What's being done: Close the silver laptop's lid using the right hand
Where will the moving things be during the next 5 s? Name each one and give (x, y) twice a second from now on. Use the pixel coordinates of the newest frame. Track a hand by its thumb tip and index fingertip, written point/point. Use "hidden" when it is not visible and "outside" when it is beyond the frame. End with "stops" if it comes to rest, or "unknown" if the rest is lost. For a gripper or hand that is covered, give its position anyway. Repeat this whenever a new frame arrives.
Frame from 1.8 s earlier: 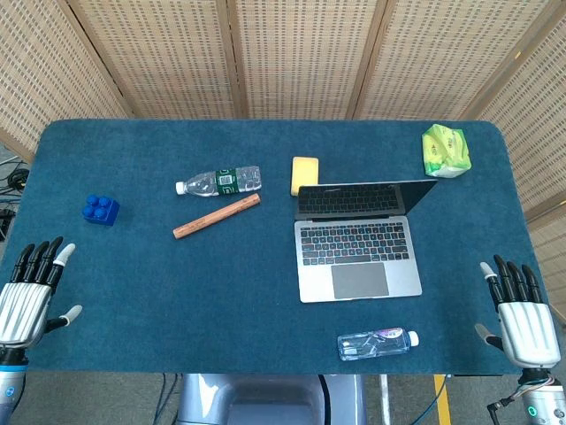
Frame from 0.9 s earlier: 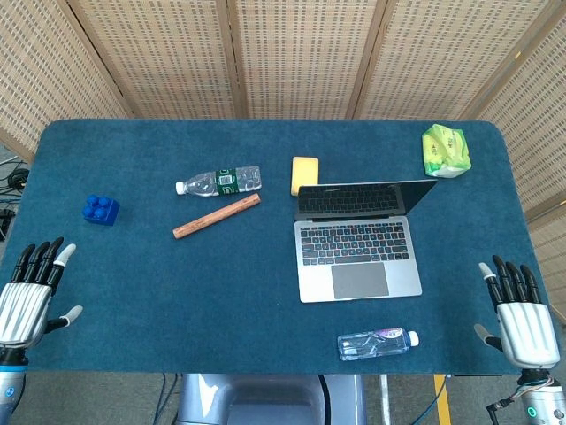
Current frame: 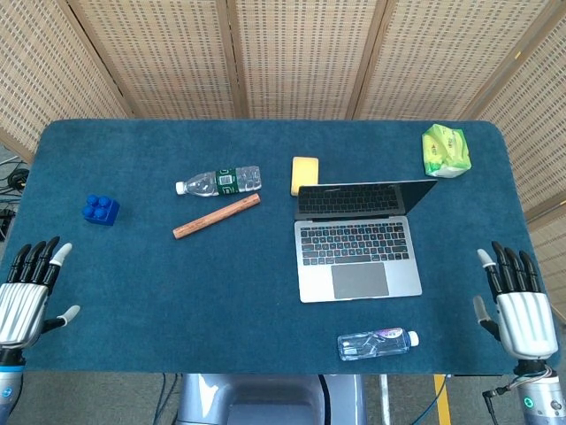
silver laptop: (358, 241) (358, 241) (358, 241) (358, 241) (358, 241) (358, 241) (358, 242) (358, 243) (358, 246) (358, 250) (358, 253)
left robot hand: (78, 307)/(70, 245) (80, 308)/(73, 246) (81, 307)/(75, 245) (83, 307)/(77, 245) (86, 309)/(81, 247) (88, 310)/(85, 248) (90, 311)/(88, 250) (92, 313)/(91, 251) (95, 315)/(96, 254) stops
right robot hand: (477, 298)/(480, 251) (466, 254)/(460, 209) (439, 217)/(424, 175) (403, 202)/(387, 163) (400, 203)/(388, 167) (401, 205)/(389, 170) (401, 208)/(388, 174) (401, 214)/(389, 181) (400, 218)/(389, 186) (397, 223)/(387, 192) (399, 229)/(389, 199)

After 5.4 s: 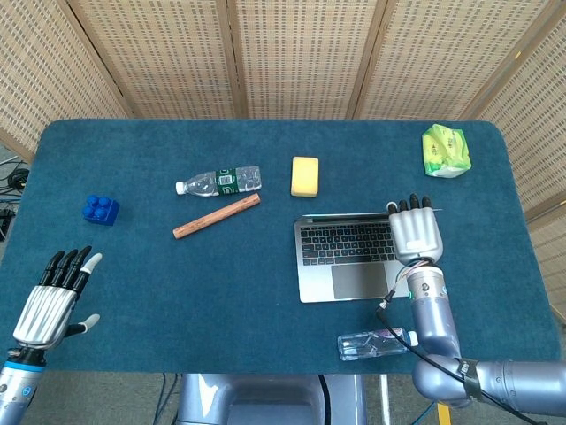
right robot hand: (401, 235)/(390, 205) (406, 243)/(396, 213) (409, 252)/(399, 224) (411, 260)/(403, 232) (410, 266)/(402, 240) (410, 270)/(402, 246) (409, 276)/(402, 252) (407, 281)/(400, 260) (404, 284)/(398, 264) (406, 283)/(399, 260) (413, 274)/(399, 232)

